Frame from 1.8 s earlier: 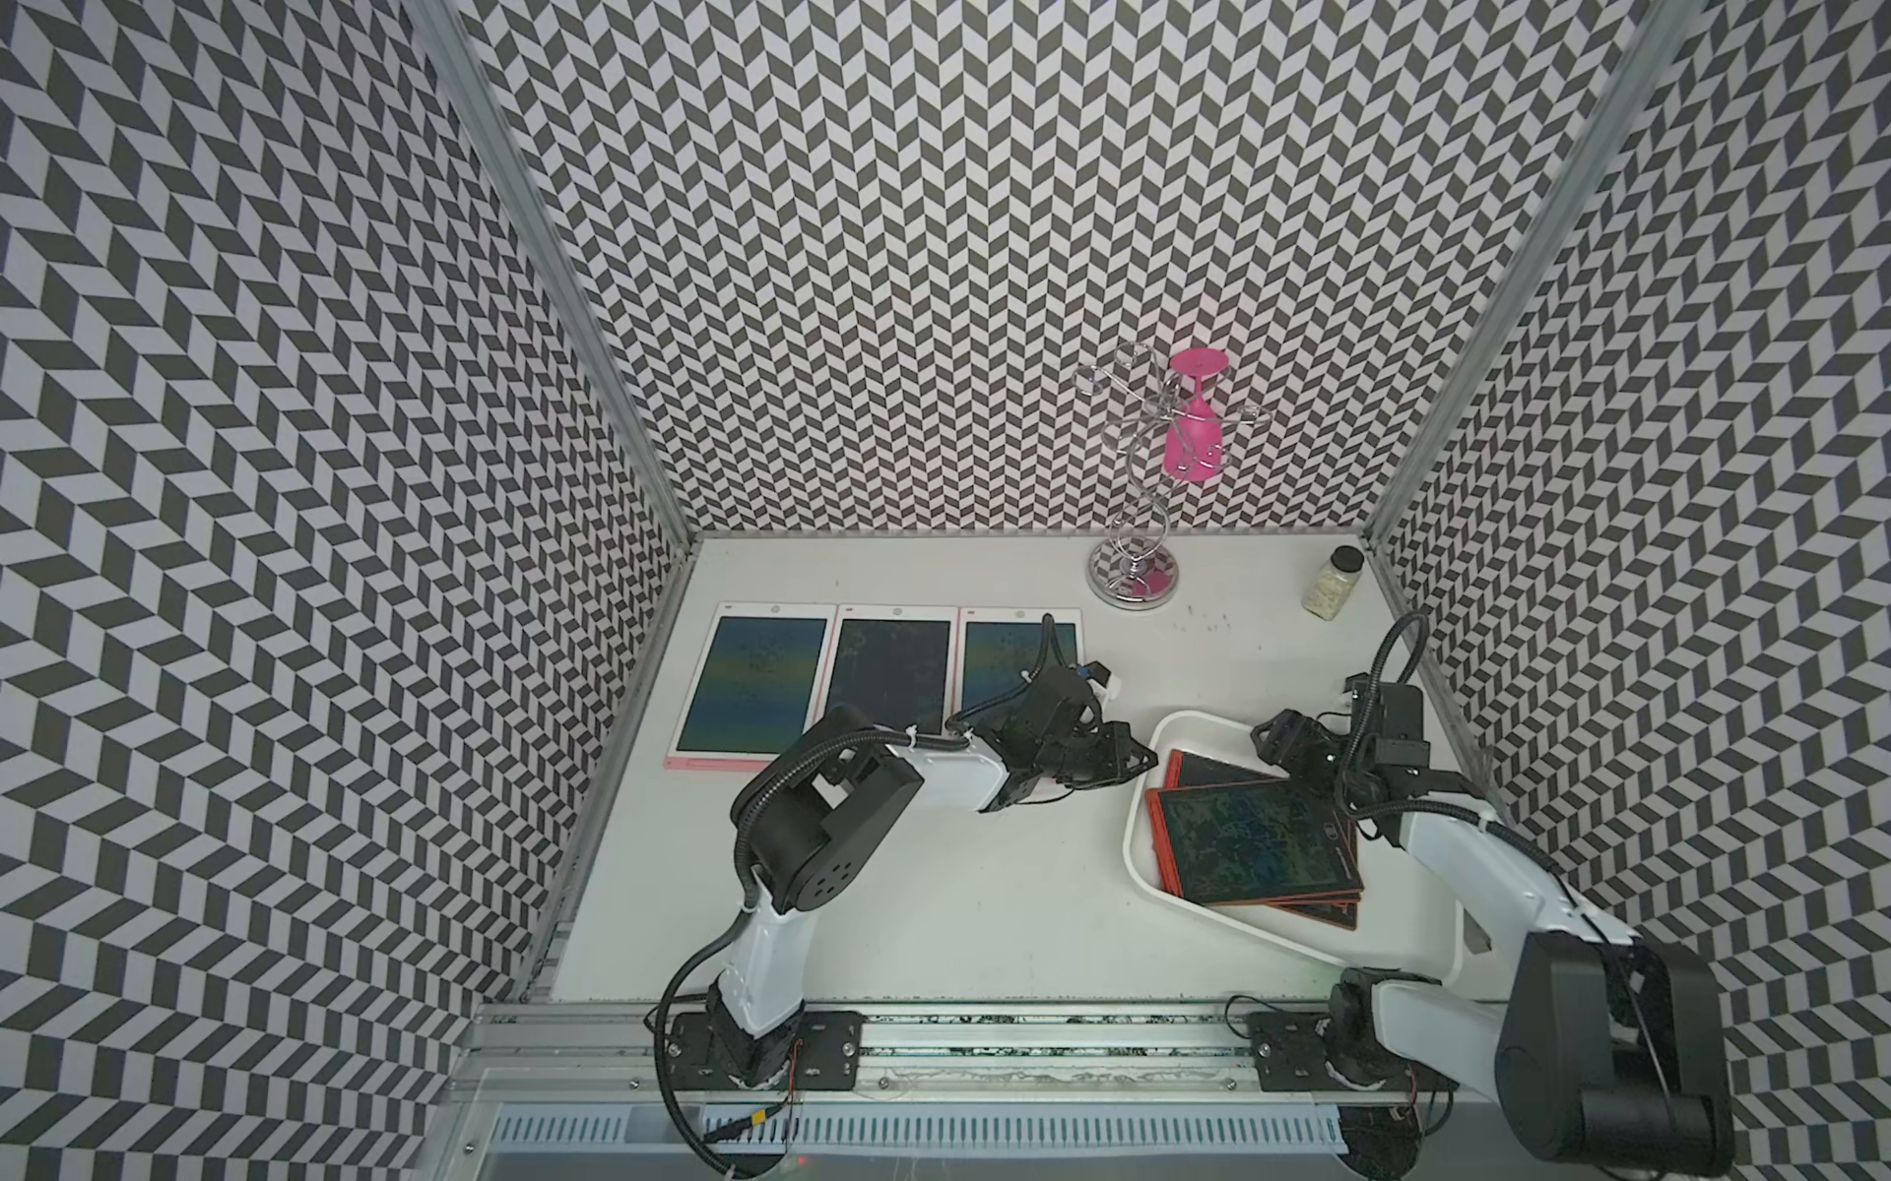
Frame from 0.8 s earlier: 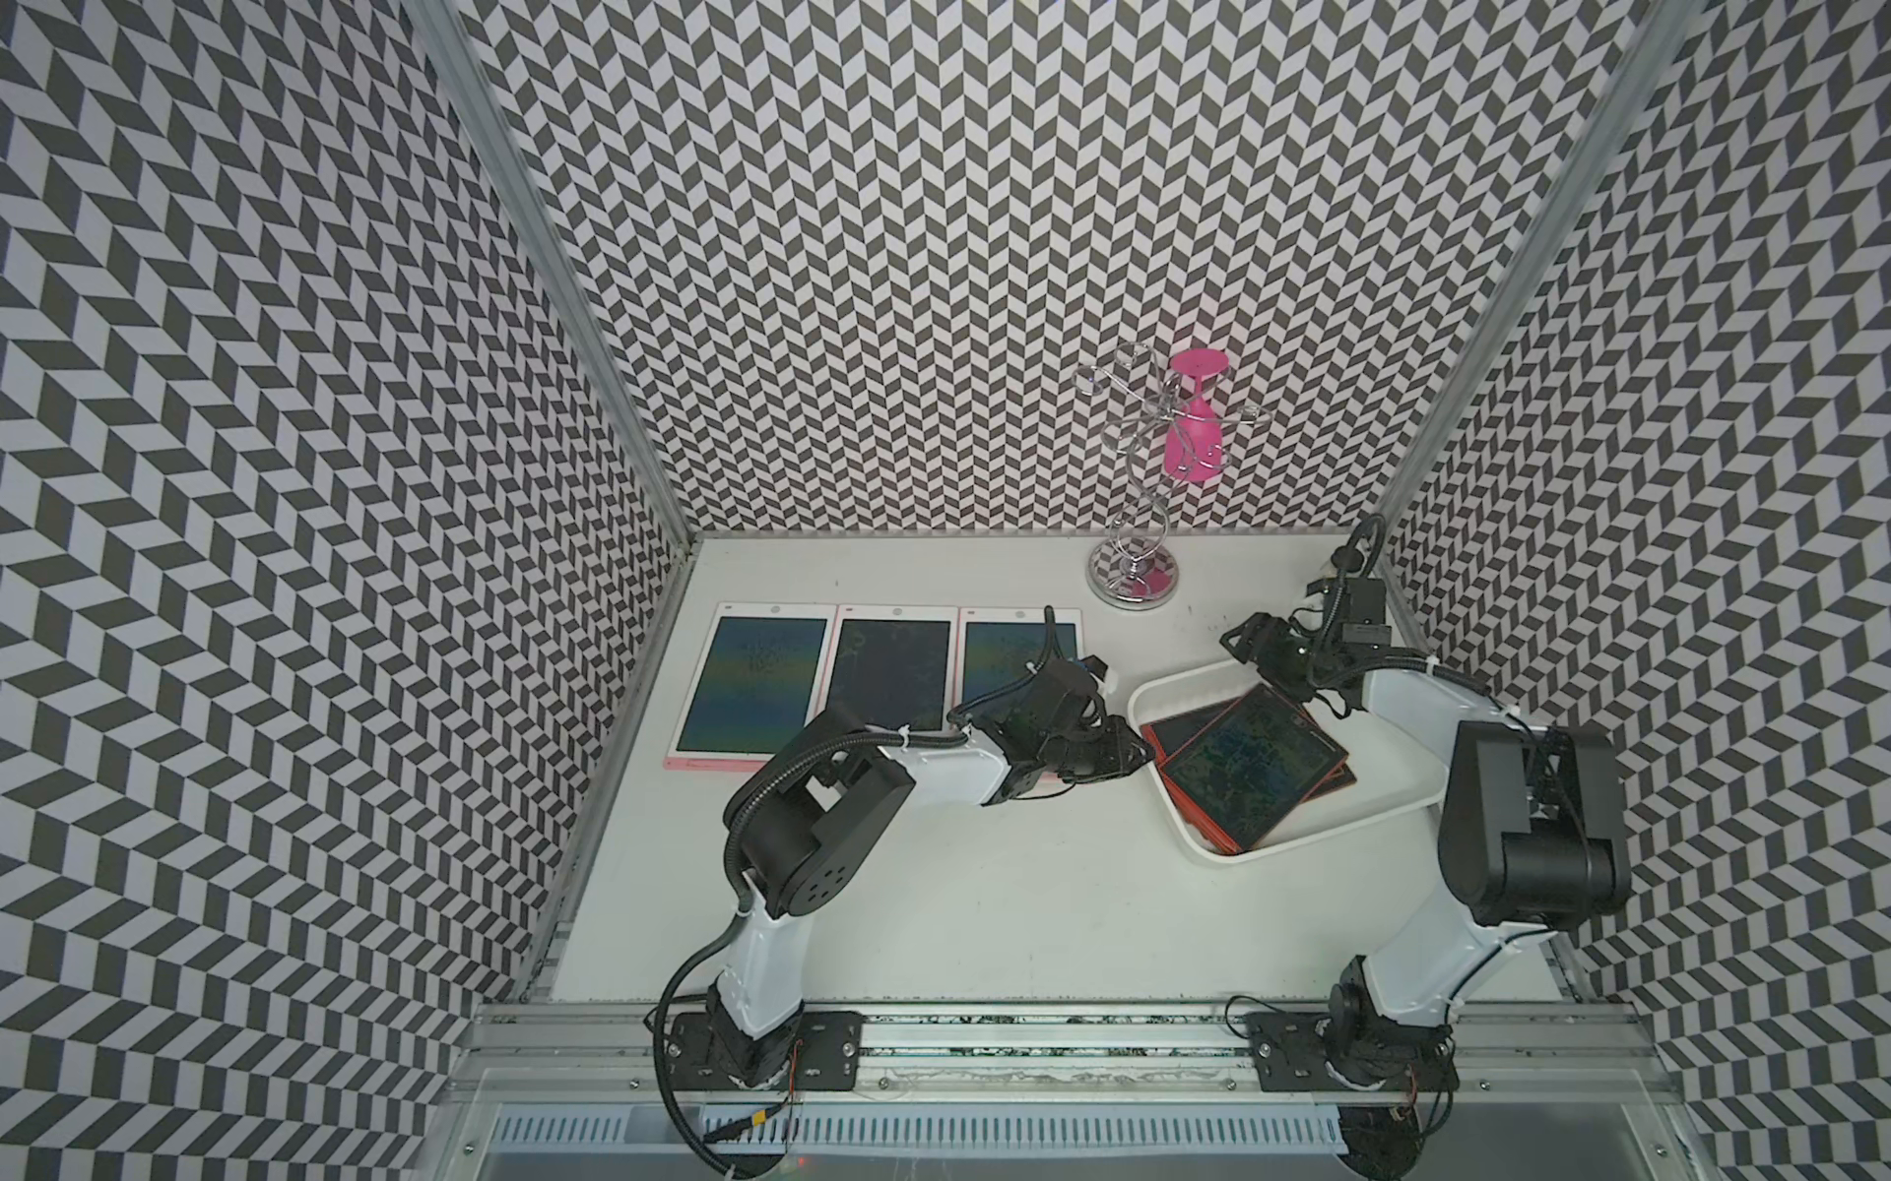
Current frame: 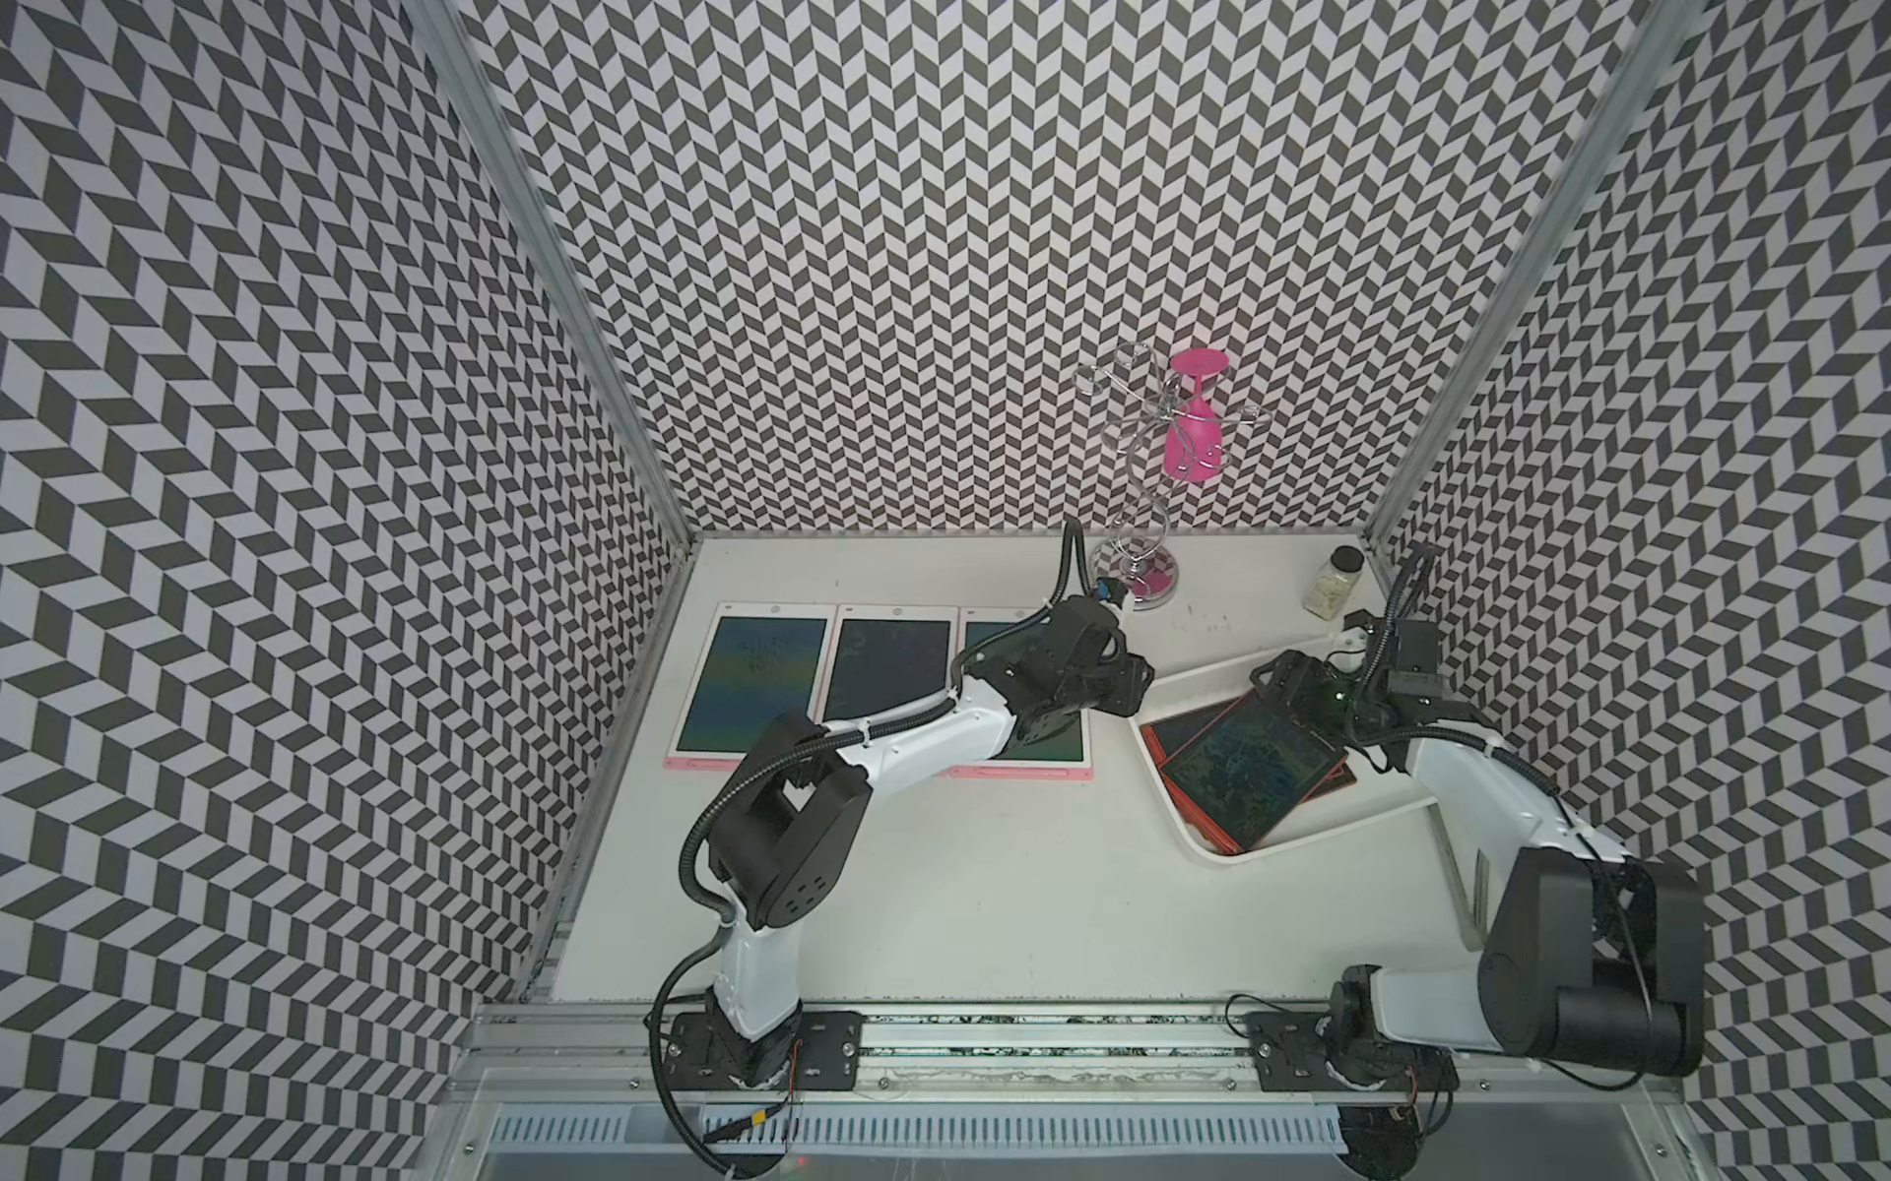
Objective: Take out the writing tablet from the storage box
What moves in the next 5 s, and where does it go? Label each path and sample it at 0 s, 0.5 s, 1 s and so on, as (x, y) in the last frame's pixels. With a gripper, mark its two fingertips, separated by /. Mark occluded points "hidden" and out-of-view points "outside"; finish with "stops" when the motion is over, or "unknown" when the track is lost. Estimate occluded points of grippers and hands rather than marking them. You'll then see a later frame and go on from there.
robot's left gripper: (1121, 666)/(1150, 673) (1133, 671)/(1160, 683) (1145, 685)/(1164, 694) (1141, 699)/(1148, 702) (1123, 717)/(1128, 718) (1116, 736)/(1121, 736) (1131, 749)/(1137, 749) stops
robot's right gripper: (1254, 674)/(1294, 701) (1266, 702)/(1307, 732) (1271, 739)/(1311, 775) (1281, 740)/(1323, 776) (1281, 739)/(1324, 775) (1274, 715)/(1313, 748) (1274, 710)/(1313, 741) (1274, 716)/(1314, 747) (1261, 737)/(1299, 767) (1248, 747)/(1282, 778) (1247, 749)/(1280, 780)

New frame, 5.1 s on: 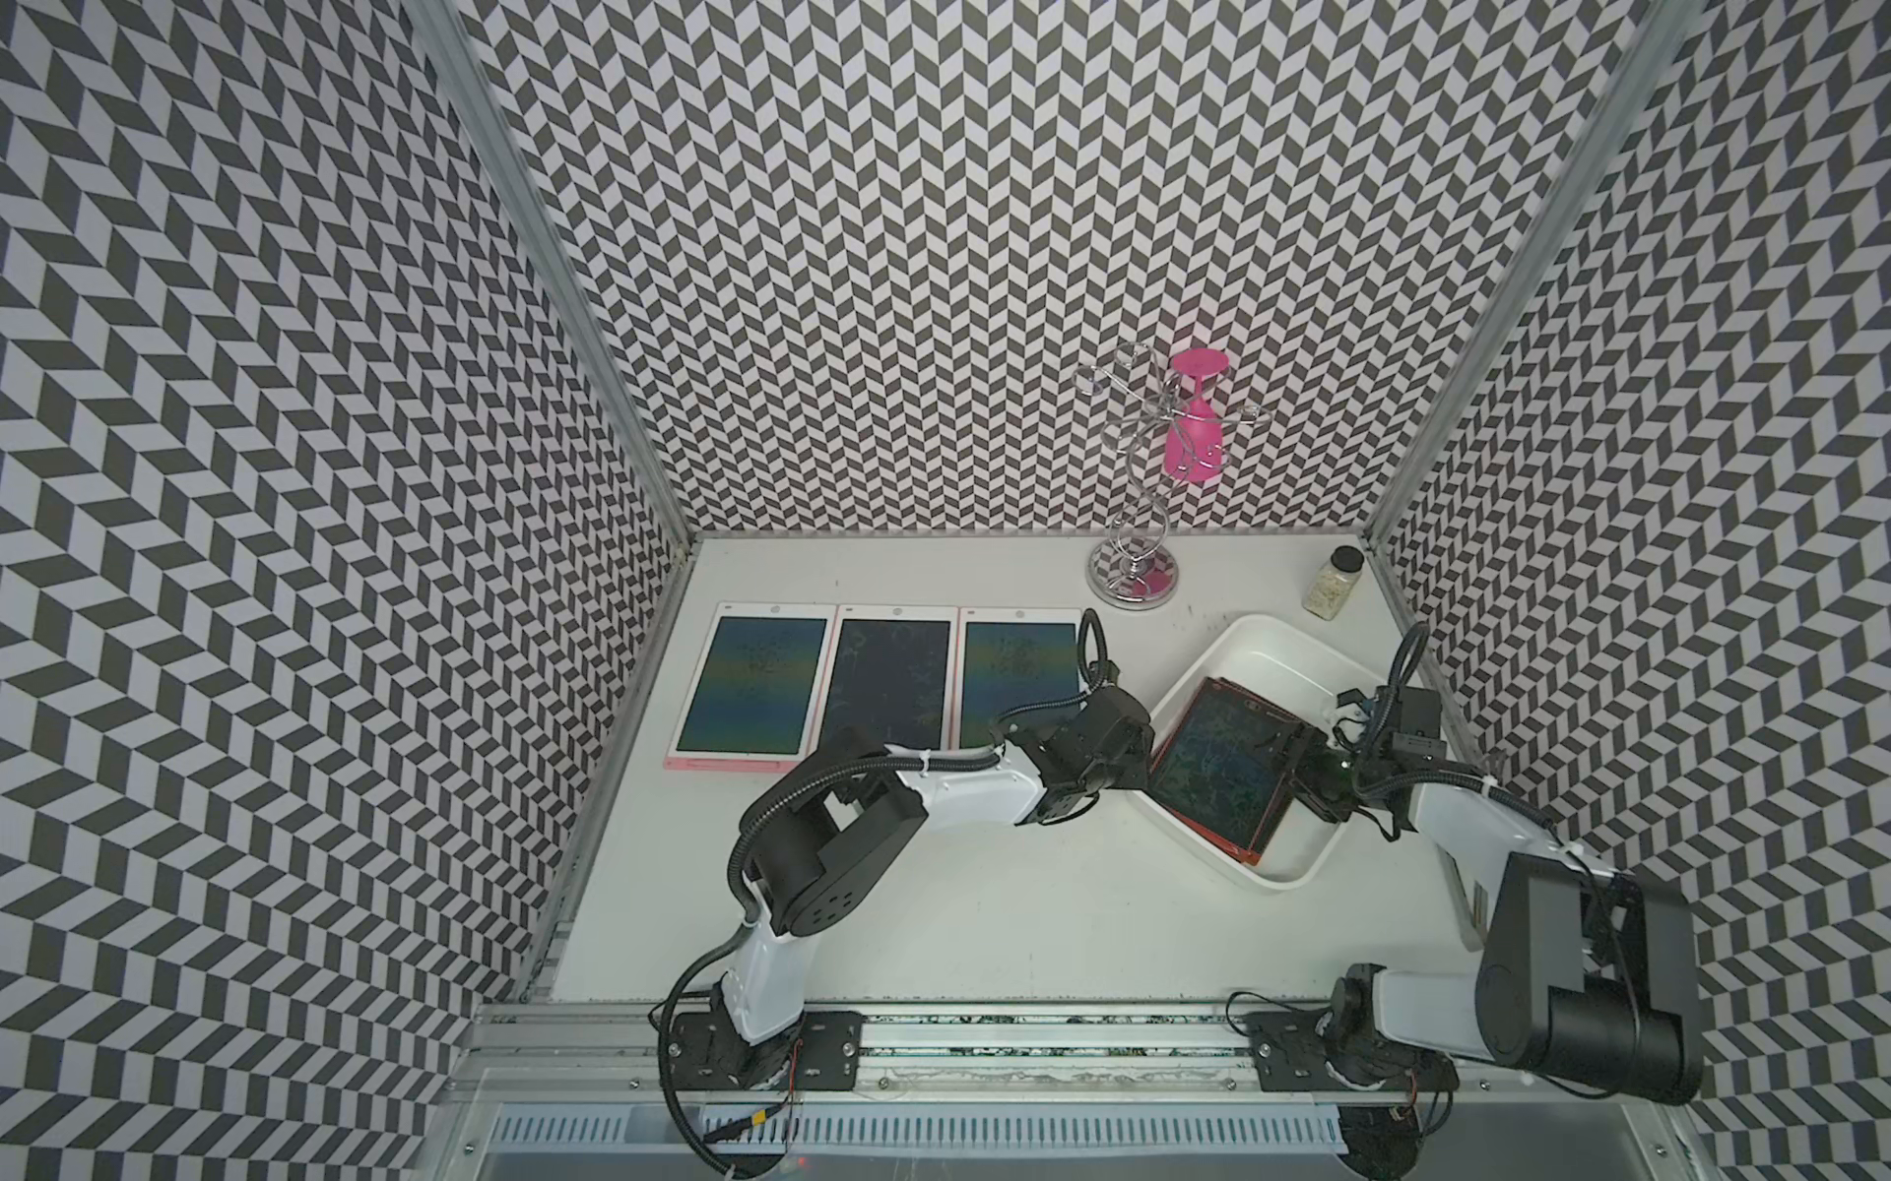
red writing tablet with scribbles: (1226, 765) (1226, 756) (1229, 747) (1233, 743) (1239, 742) (1243, 748) (1250, 747) (1253, 732) (1262, 703) (1170, 720) (1128, 735)
red writing tablet: (1229, 771) (1232, 768) (1232, 765) (1241, 766) (1254, 774) (1260, 778) stops
robot's left gripper: (1135, 751)/(1140, 751) (1138, 749)/(1143, 749) (1138, 748)/(1143, 748) (1144, 749)/(1149, 749) (1156, 767)/(1168, 767) (1157, 755)/(1171, 756) (1137, 734)/(1151, 734) (1098, 706)/(1114, 706) (1072, 705)/(1091, 705) (1021, 725)/(1047, 723) (973, 743)/(1001, 740)
robot's right gripper: (1246, 749)/(1279, 780) (1244, 742)/(1274, 773) (1238, 733)/(1263, 761) (1238, 723)/(1252, 740) (1243, 704)/(1253, 717) (1256, 719)/(1259, 722) (1268, 716)/(1269, 718) (1274, 698)/(1275, 699) (1279, 669)/(1280, 671) (1186, 684)/(1187, 685) (1139, 695)/(1140, 696)

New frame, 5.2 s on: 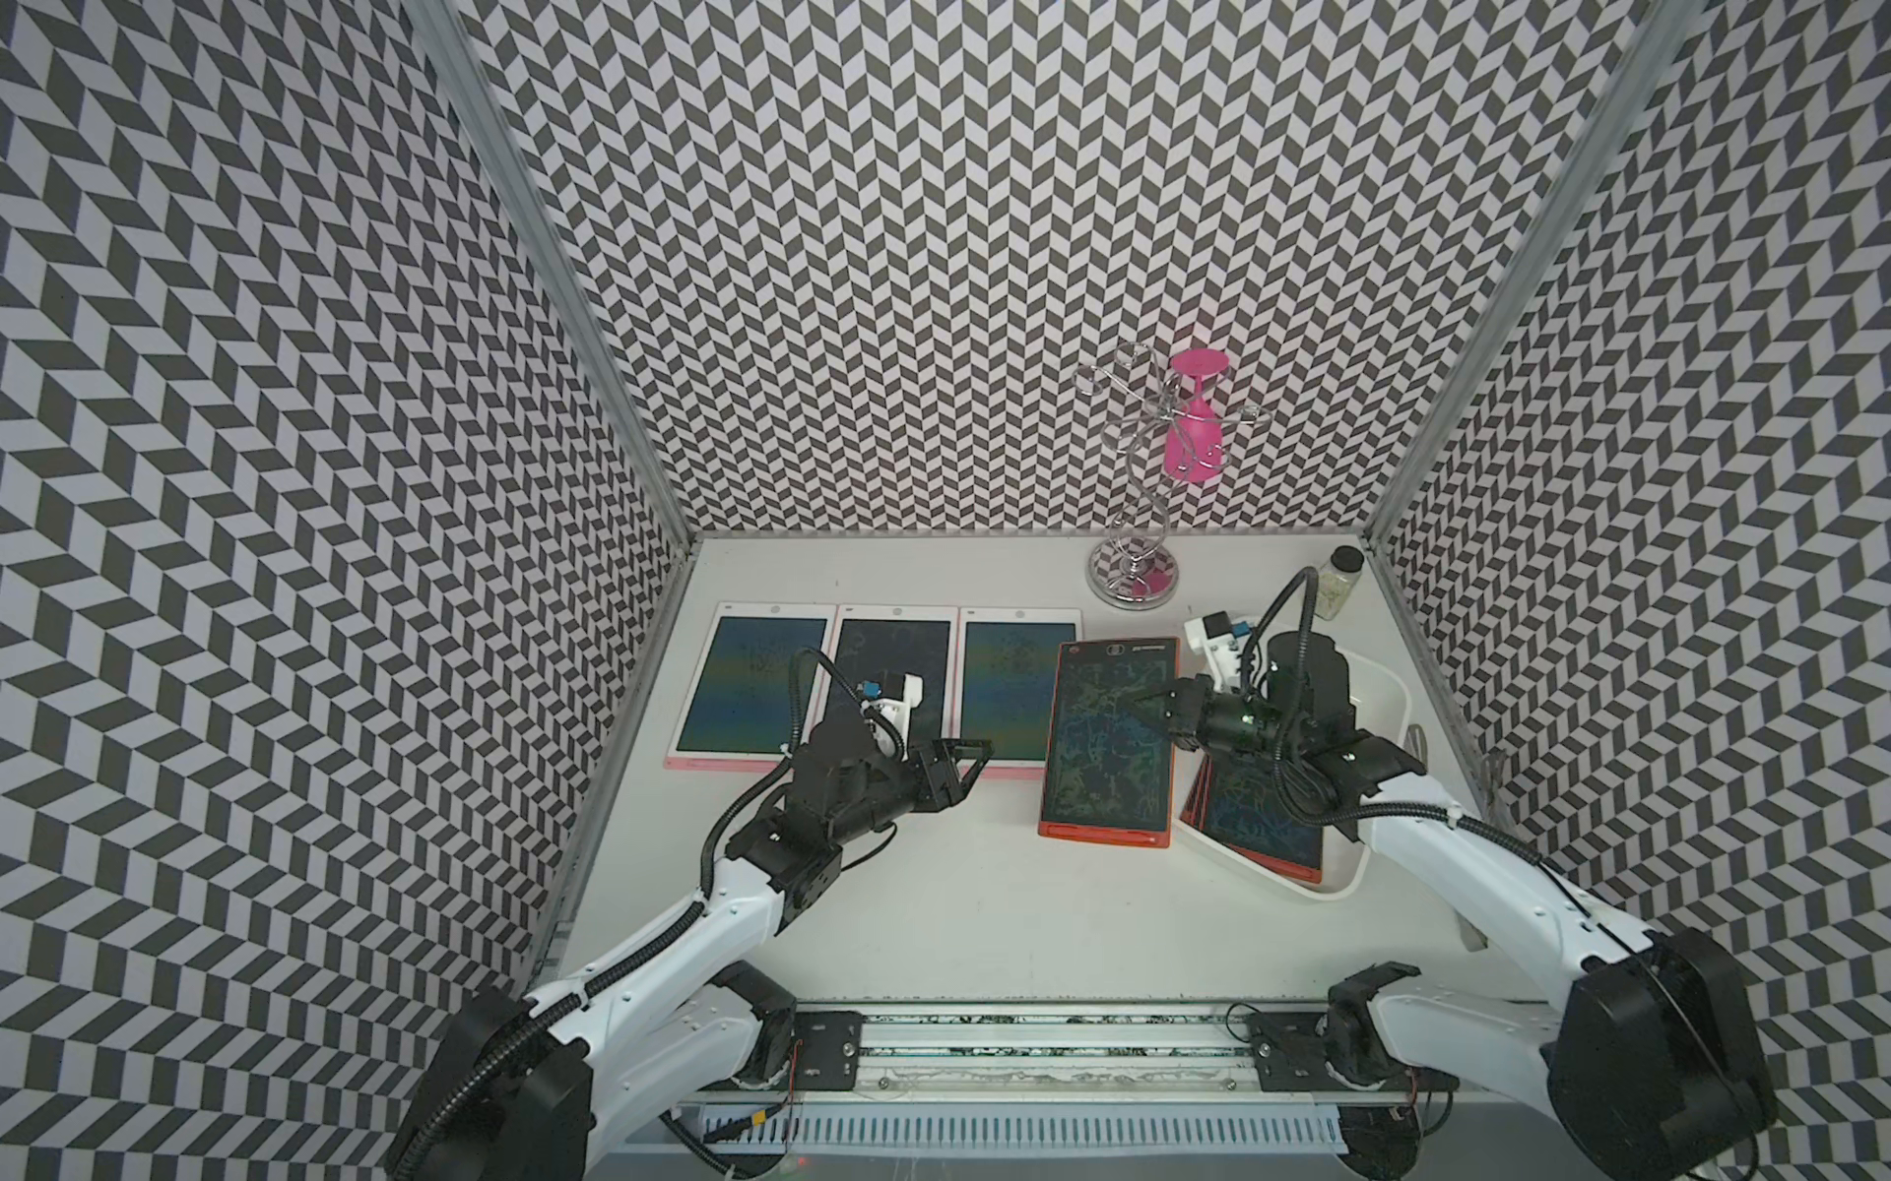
red writing tablet with scribbles: (1111, 741) (1073, 762) (1039, 777) (1012, 779) (1004, 774) (998, 781) (965, 789) (974, 818) (993, 853) (1012, 873) (1033, 867)
robot's left gripper: (964, 750)/(991, 747) (967, 765)/(993, 764) (963, 772)/(988, 770) (974, 770)/(991, 769) (966, 757)/(969, 757) (961, 763)/(961, 763) (928, 767)/(928, 767) (931, 777)/(931, 777) (965, 846)/(966, 846) (981, 855)/(981, 854) (999, 843)/(999, 843)
robot's right gripper: (1120, 703)/(1121, 704) (1081, 725)/(1082, 726) (1046, 740)/(1047, 740) (1013, 741)/(1014, 742) (1001, 737)/(1012, 747) (999, 743)/(1015, 755) (1016, 719)/(1034, 733) (1057, 715)/(1076, 730) (1094, 712)/(1114, 724) (1111, 709)/(1131, 722) (1119, 712)/(1138, 724)

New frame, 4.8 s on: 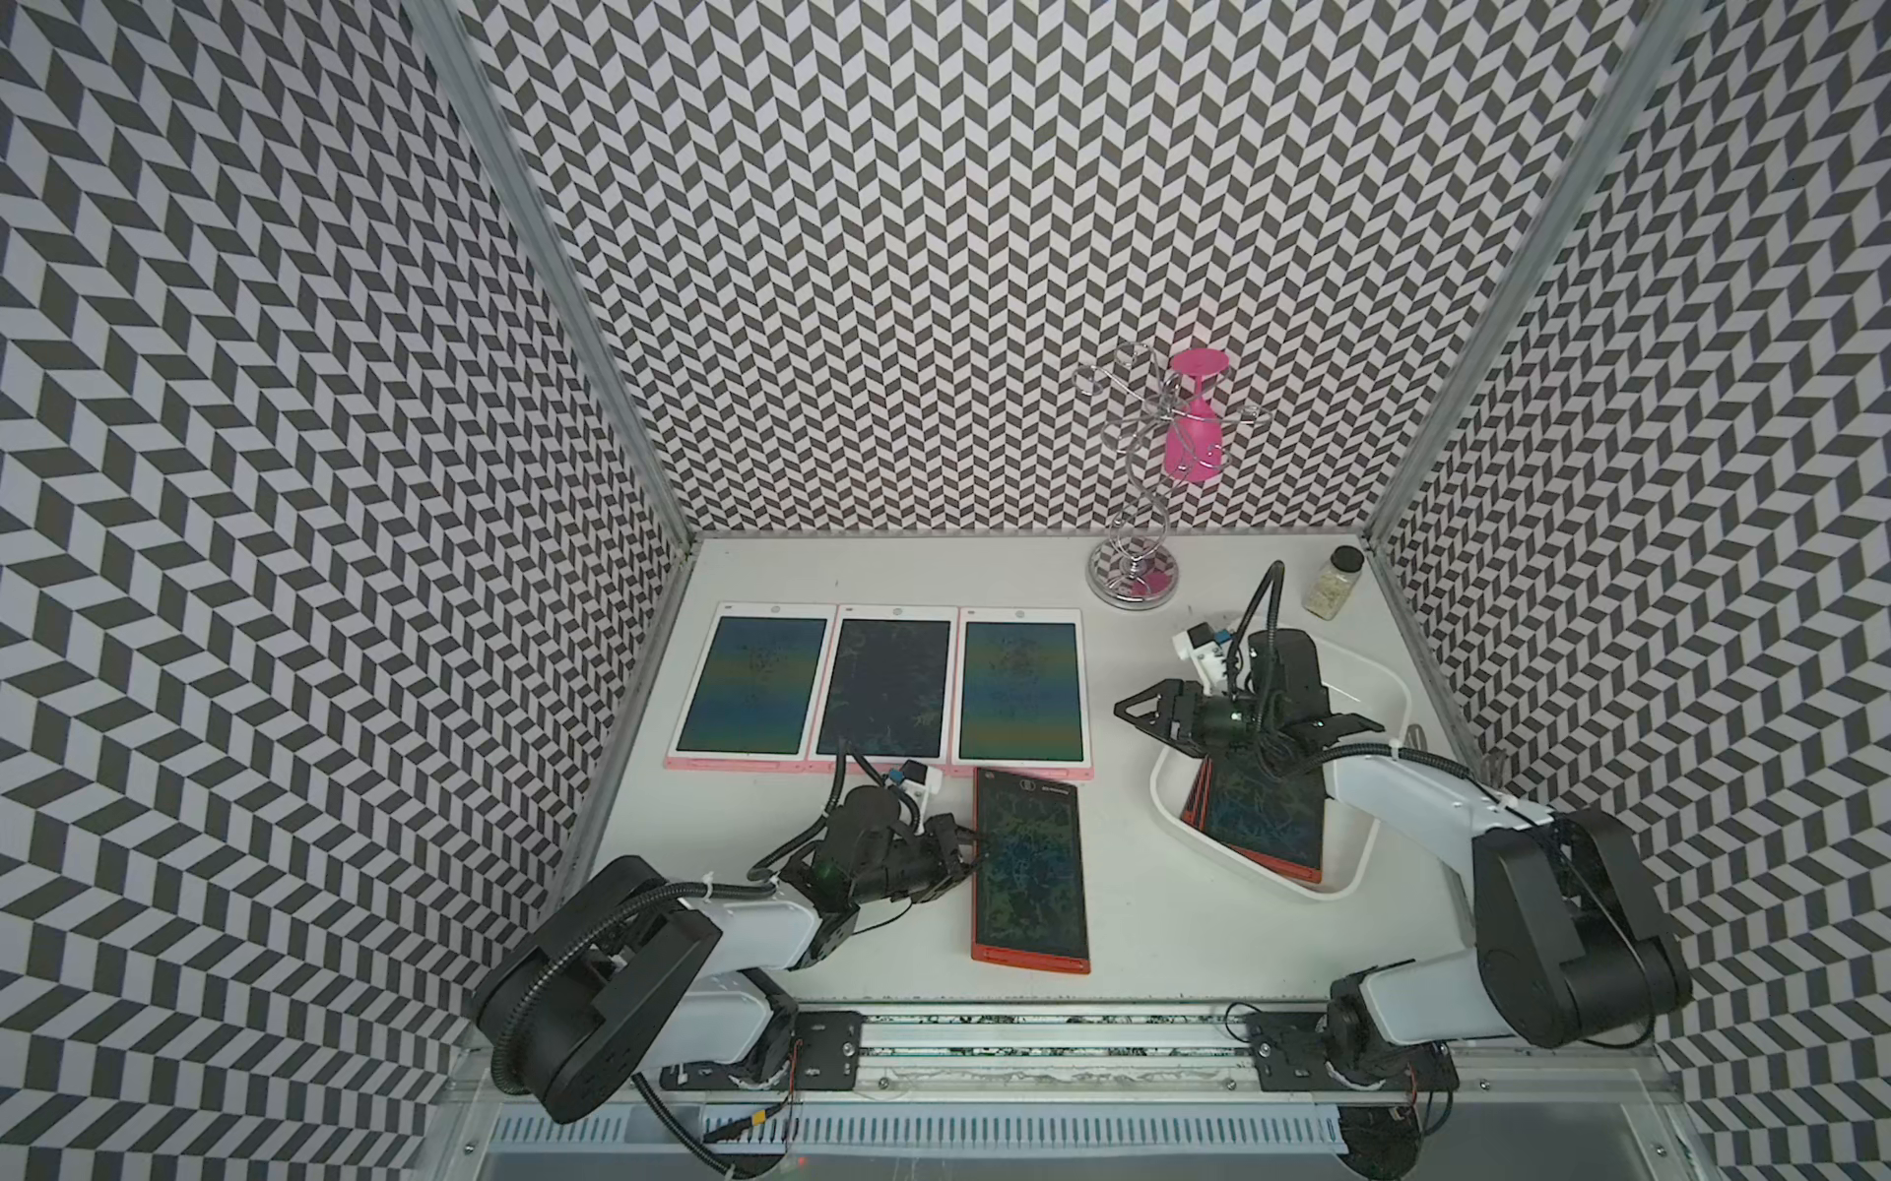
robot's left gripper: (996, 846)/(997, 846) (1003, 837)/(1003, 837) (1010, 828)/(1011, 828) (997, 837)/(1004, 832) (989, 842)/(1007, 828) (982, 836)/(1006, 821) (985, 843)/(1009, 828) (984, 850)/(1010, 835) (972, 849)/(1003, 835) (1013, 748)/(1051, 741) (1096, 692)/(1135, 695)
robot's right gripper: (1116, 709)/(1136, 722) (1122, 712)/(1141, 724) (1131, 713)/(1150, 725) (1133, 722)/(1152, 735) (1133, 724)/(1152, 736) (1136, 729)/(1156, 741) (1139, 728)/(1161, 740) (1140, 727)/(1162, 740) (1142, 727)/(1164, 740) (1215, 707)/(1244, 725) (1277, 733)/(1314, 757)

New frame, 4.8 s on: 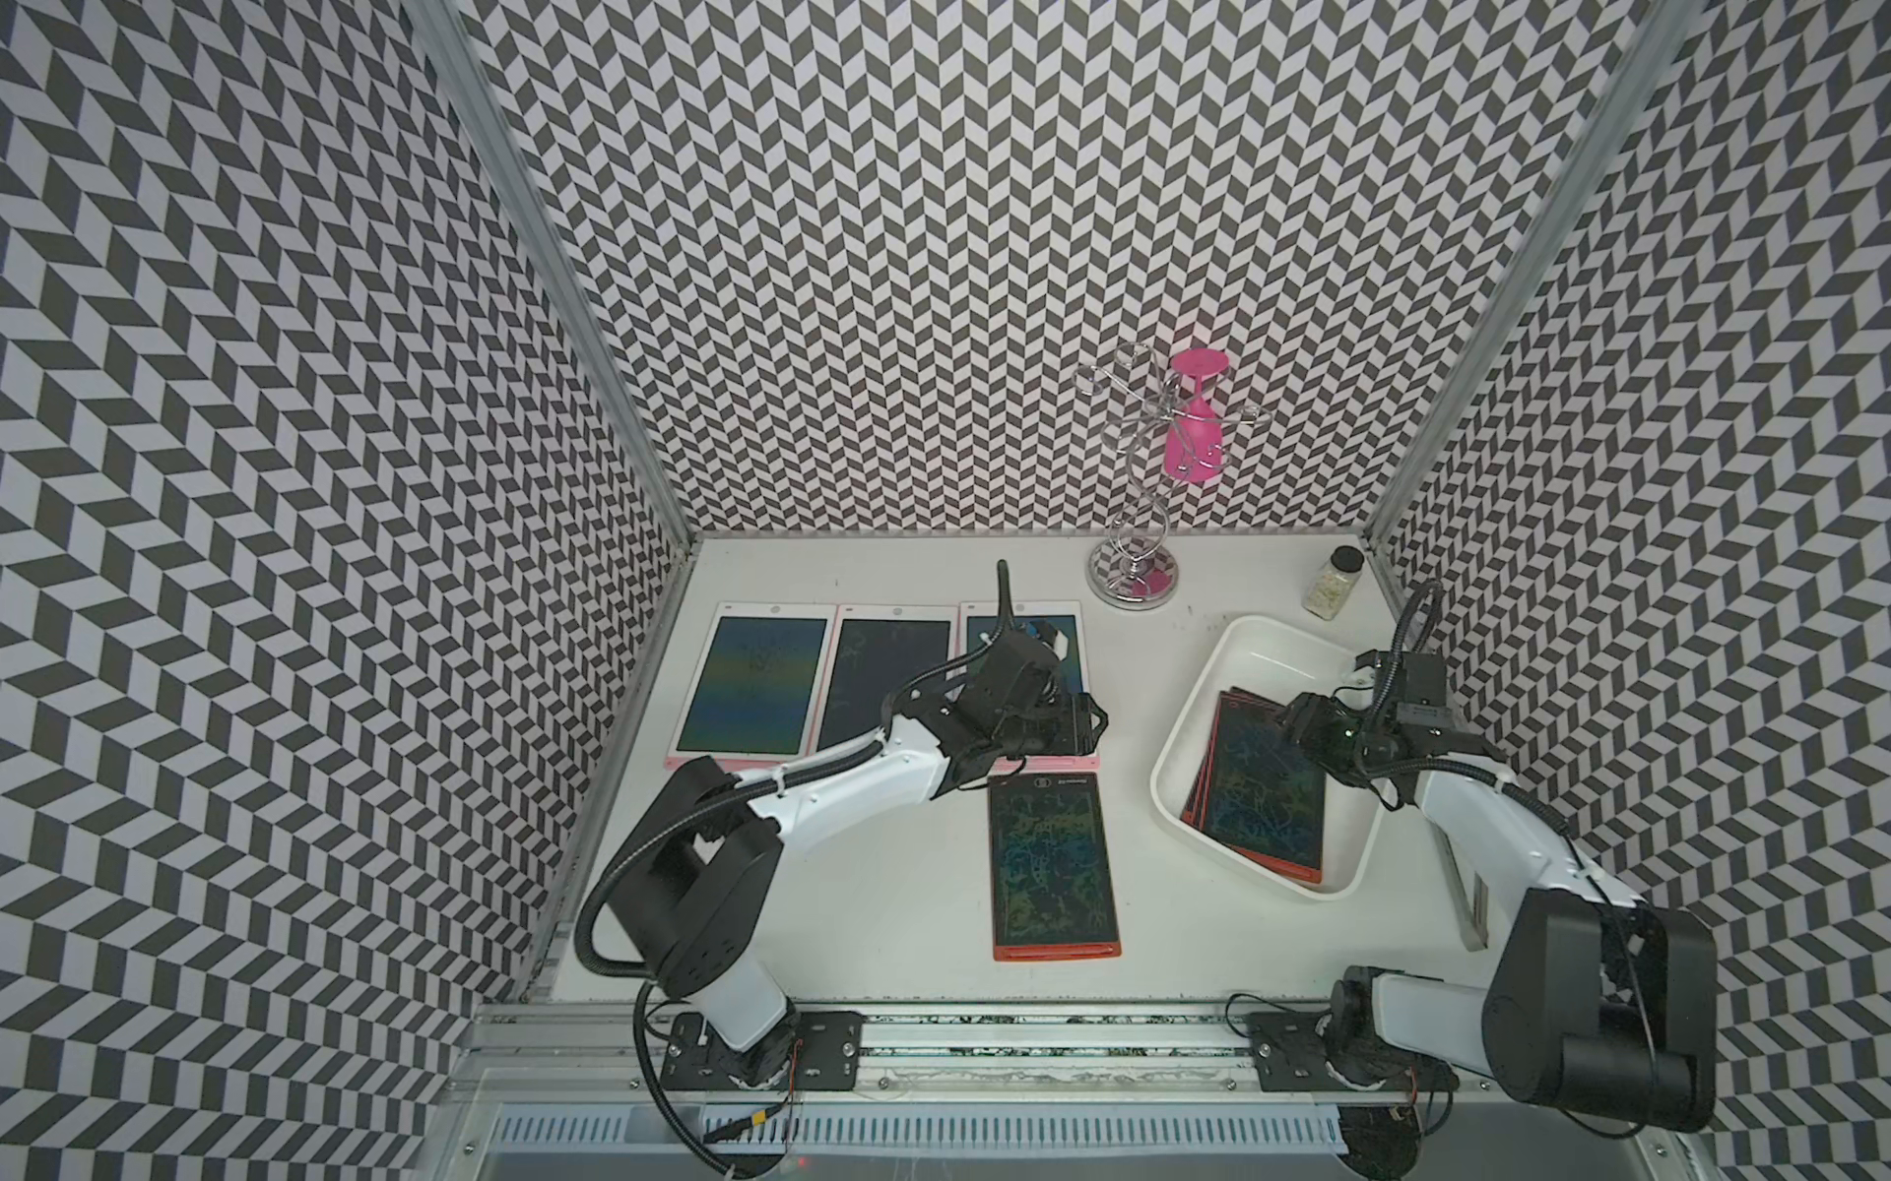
robot's left gripper: (1065, 719)/(1104, 718) (1122, 698)/(1157, 703) (1142, 700)/(1176, 706) (1159, 715)/(1190, 721) (1182, 739)/(1200, 743) (1185, 739)/(1189, 740) (1185, 739)/(1188, 739) (1185, 739)/(1187, 740) (1187, 742)/(1190, 742) stops
robot's right gripper: (1269, 720)/(1304, 744) (1285, 746)/(1324, 772) (1297, 750)/(1336, 776) (1284, 760)/(1322, 786) (1276, 761)/(1312, 786) (1267, 761)/(1298, 785) (1268, 754)/(1299, 777) (1268, 746)/(1297, 769) (1258, 724)/(1282, 744) (1273, 744)/(1305, 768) (1293, 745)/(1329, 770)

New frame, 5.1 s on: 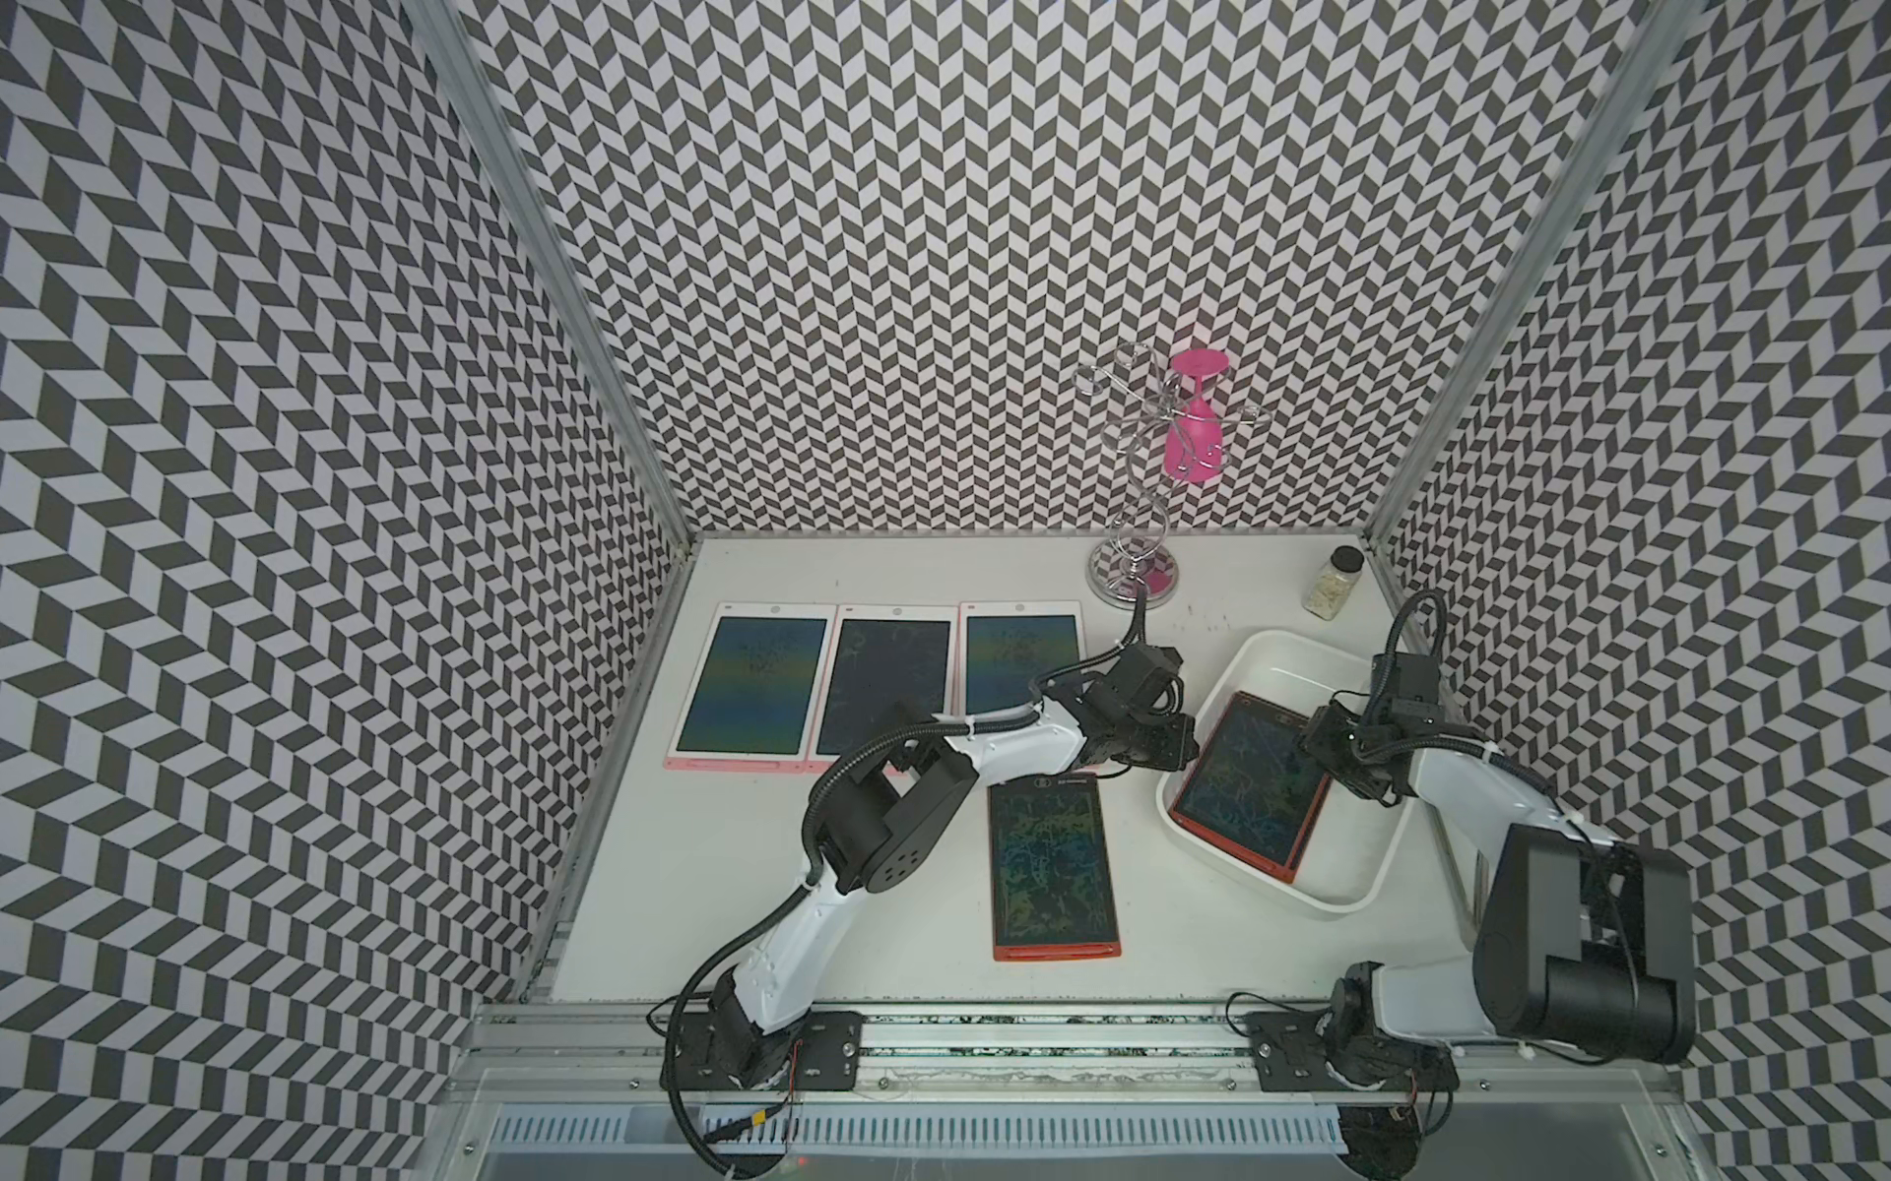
robot's right gripper: (1294, 739)/(1330, 764) (1294, 732)/(1329, 756) (1292, 723)/(1327, 747) (1297, 723)/(1332, 747) (1292, 725)/(1327, 748) (1287, 729)/(1320, 753) (1279, 714)/(1308, 736) (1280, 714)/(1310, 736) (1272, 708)/(1300, 730) (1254, 720)/(1273, 737) (1261, 728)/(1263, 730)

